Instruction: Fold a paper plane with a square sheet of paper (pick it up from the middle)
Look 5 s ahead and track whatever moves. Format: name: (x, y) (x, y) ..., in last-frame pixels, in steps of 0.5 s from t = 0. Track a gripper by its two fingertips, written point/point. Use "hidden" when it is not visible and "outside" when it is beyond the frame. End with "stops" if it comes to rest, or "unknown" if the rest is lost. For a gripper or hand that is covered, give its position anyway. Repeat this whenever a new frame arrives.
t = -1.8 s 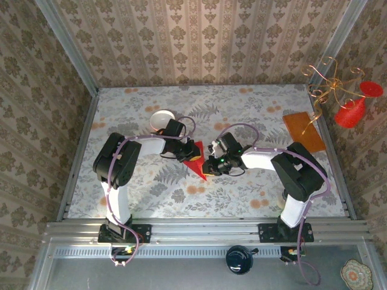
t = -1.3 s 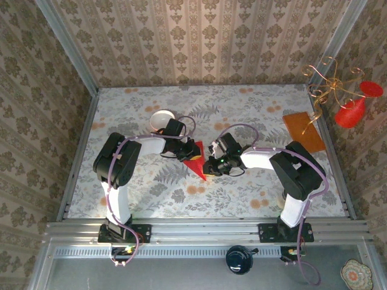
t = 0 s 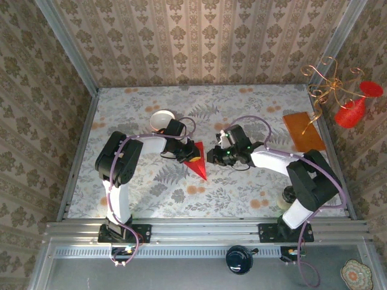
robot's left gripper: (199, 158)/(200, 157) (199, 158)/(200, 157) (199, 158)/(201, 157) (199, 157)/(201, 156) (195, 151)/(197, 150) (197, 157)/(198, 157) stops
robot's right gripper: (207, 159)/(209, 160) (200, 164)/(202, 164) (199, 168)/(201, 168) (201, 171)/(202, 171) (203, 174)/(205, 174) (204, 174)/(205, 174) (204, 173)/(205, 173) (200, 168)/(201, 168) (203, 171)/(203, 171) (211, 182)/(212, 182) (208, 173)/(209, 173)

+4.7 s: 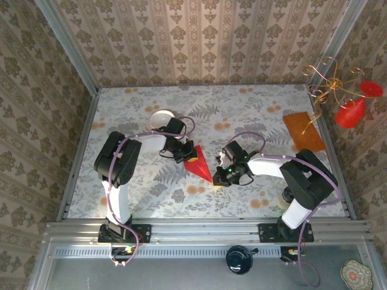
robot's left gripper: (196, 159)/(196, 158) (196, 159)/(196, 158) (196, 159)/(197, 159) (196, 159)/(197, 159) (196, 159)/(197, 159) (197, 158)/(198, 158) (203, 166)/(203, 166) (201, 166)/(202, 166) (188, 153)/(189, 153) (178, 146)/(178, 146) (175, 148)/(181, 146)
robot's right gripper: (214, 184)/(214, 184) (205, 167)/(205, 167) (208, 173)/(209, 173) (215, 182)/(215, 182) (206, 172)/(206, 172) (206, 173)/(207, 173) (206, 173)/(207, 173) (207, 174)/(208, 174) (208, 175)/(208, 175) (207, 174)/(207, 174) (202, 155)/(208, 155)

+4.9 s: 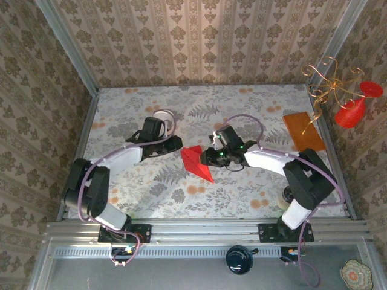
red folded paper: (195, 162) (195, 162) (195, 162) (195, 162) (195, 162) (195, 157) (194, 137) (189, 128) (190, 127) (189, 124) (187, 129)
robot's left gripper: (178, 145)/(182, 144) (166, 153)/(179, 146) (164, 152)/(178, 143) (165, 151)/(178, 143) (165, 151)/(179, 143) (166, 152)/(179, 144) (178, 148)/(190, 142) (187, 136)/(191, 133) (191, 131)/(193, 130) (190, 129)/(191, 129) (189, 132)/(190, 132)
robot's right gripper: (202, 161)/(207, 161) (203, 155)/(210, 155) (197, 156)/(202, 155) (200, 156)/(205, 156) (200, 156)/(204, 156) (200, 157)/(201, 157) (199, 131)/(199, 131) (195, 123)/(195, 123) (195, 121)/(195, 121) (201, 121)/(203, 124) (221, 120)/(228, 123)

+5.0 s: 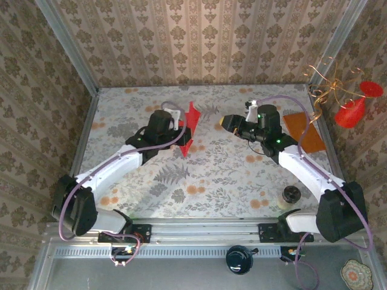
red folded paper: (187, 129) (180, 129) (187, 138) (190, 142) (189, 143) (189, 144) (193, 145) (198, 149) stops
robot's left gripper: (189, 132)/(190, 132) (184, 140)/(185, 141) (185, 145)/(186, 146) (189, 147)/(193, 151) (195, 154)/(203, 156) (180, 150)/(187, 149) (182, 151)/(189, 150) (192, 158)/(198, 156) (192, 157)/(199, 154) stops
robot's right gripper: (222, 120)/(228, 123) (242, 130)/(250, 134) (249, 132)/(258, 137) (249, 132)/(258, 137) (245, 134)/(253, 139) (227, 133)/(236, 138) (224, 139)/(232, 144) (212, 154)/(221, 159) (211, 156)/(218, 162) (208, 157)/(213, 162) (206, 156)/(210, 160)

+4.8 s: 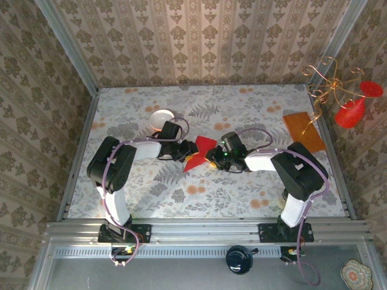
red folded paper: (200, 152) (200, 151) (200, 152) (206, 151) (213, 150) (217, 149) (217, 149) (218, 150) (219, 152) (221, 155) (220, 156)
robot's left gripper: (192, 156)/(198, 152) (192, 156)/(198, 152) (192, 156)/(198, 151) (186, 150)/(196, 148) (199, 152)/(208, 160) (207, 155)/(213, 164) (208, 156)/(213, 163) (210, 158)/(212, 162) (211, 161)/(213, 163) (212, 164)/(213, 165) (211, 161)/(212, 162)
robot's right gripper: (207, 157)/(211, 161) (205, 154)/(208, 158) (207, 155)/(208, 155) (212, 149)/(212, 149) (218, 151)/(218, 151) (220, 152)/(220, 152) (220, 151)/(220, 151) (219, 148)/(223, 155) (232, 142)/(239, 152) (234, 147)/(242, 157) (235, 148)/(244, 157)

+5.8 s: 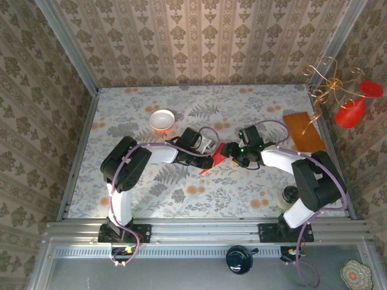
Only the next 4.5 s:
robot's left gripper: (213, 165)/(213, 165) (212, 164)/(213, 164) (212, 164)/(214, 165) (212, 165)/(215, 165) (209, 163)/(213, 164) (205, 168)/(209, 168) (205, 168)/(208, 169) (204, 169)/(206, 170) (204, 169)/(206, 170) (204, 166)/(208, 167)

